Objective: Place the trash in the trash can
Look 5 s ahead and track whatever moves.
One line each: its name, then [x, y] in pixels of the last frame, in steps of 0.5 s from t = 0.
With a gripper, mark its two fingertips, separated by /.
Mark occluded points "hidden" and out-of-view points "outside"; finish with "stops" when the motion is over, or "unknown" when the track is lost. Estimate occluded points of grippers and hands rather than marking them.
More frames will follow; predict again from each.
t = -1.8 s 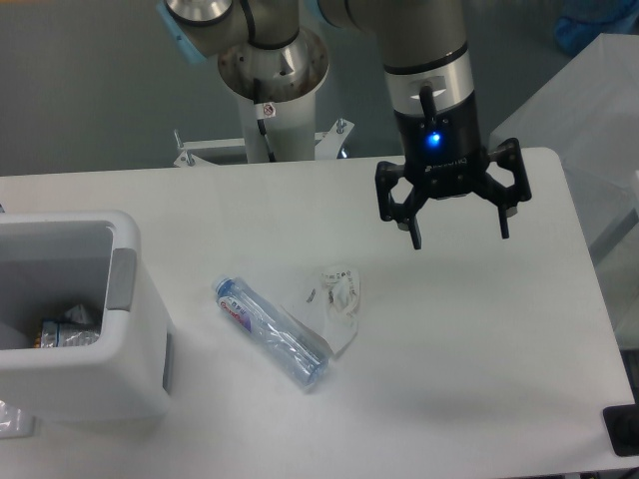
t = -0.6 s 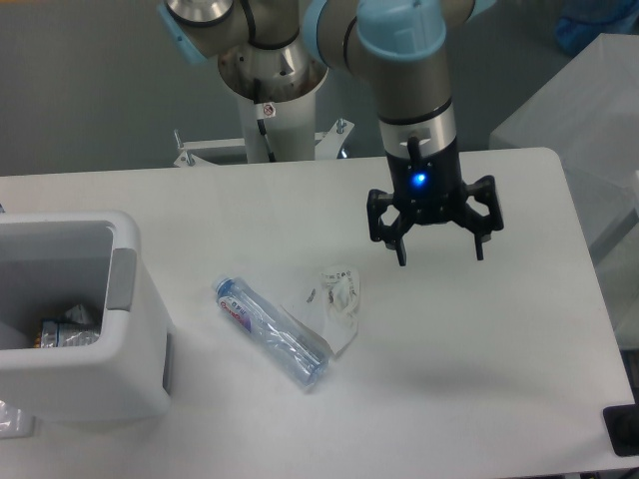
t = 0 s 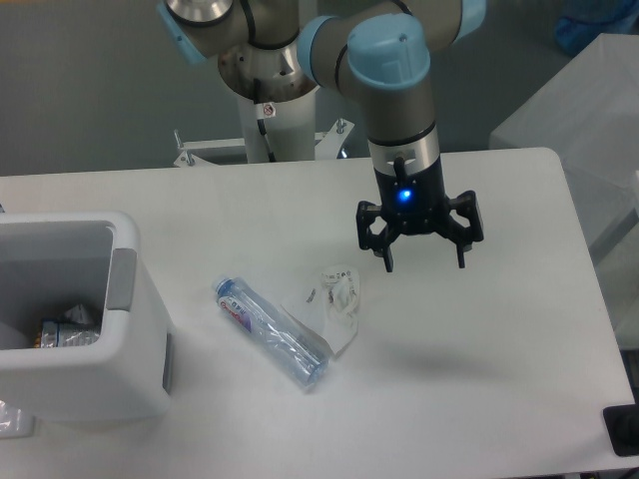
crumpled white plastic wrapper: [329, 307] [329, 307] [329, 307] [329, 307] [329, 307] [329, 307] [341, 316] [356, 326] [287, 327] [199, 320] [112, 313]
gripper: [458, 264]/[392, 268] [434, 277]/[372, 278] [401, 299]/[344, 296] [380, 309]/[326, 303] [363, 316]/[311, 305] [355, 322]/[313, 313] [342, 322]/[334, 320] [344, 326]/[343, 326] [342, 325]/[340, 325] [290, 323]/[287, 323] [105, 293]/[101, 292]

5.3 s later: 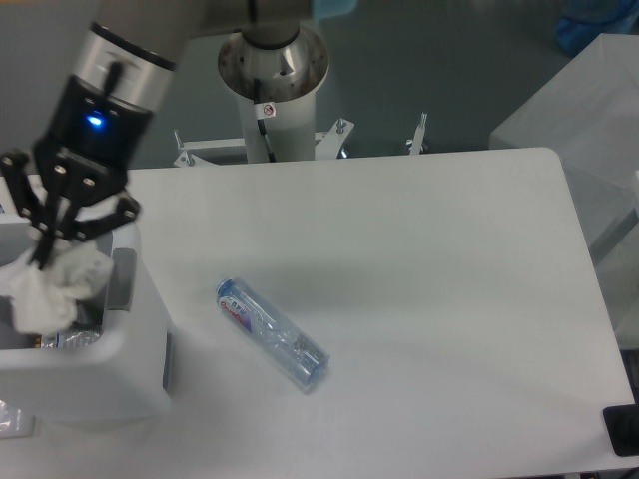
crumpled white plastic wrapper: [54, 288] [55, 299] [64, 313] [80, 326] stops
gripper: [37, 266]/[32, 265] outside [40, 287]/outside [185, 299]/[99, 282] [370, 300]/[311, 309] [401, 332]/[352, 354] [373, 347]/[325, 370] [357, 360]/[309, 384] [343, 360]/[296, 384] [341, 361]/[295, 386] [338, 359]/[294, 383]

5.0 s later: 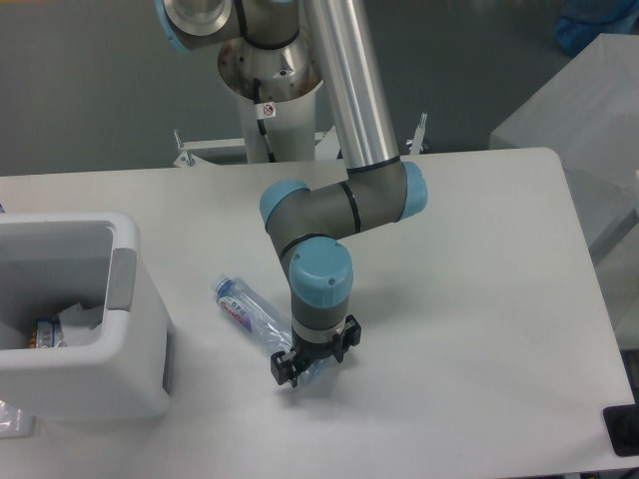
clear plastic water bottle: [272, 333] [272, 331] [273, 326] [274, 322] [274, 321] [275, 322] [276, 323] [223, 300] [115, 272] [51, 290] [59, 304]
gripper: [338, 359]/[294, 383] [329, 362]/[292, 381] [327, 362]/[292, 380] [323, 361]/[293, 376] [324, 360]/[294, 376] [343, 361]/[308, 379] [365, 370]/[315, 387] [298, 338]/[230, 350] [161, 309]/[83, 311] [67, 341]/outside [73, 356]/outside

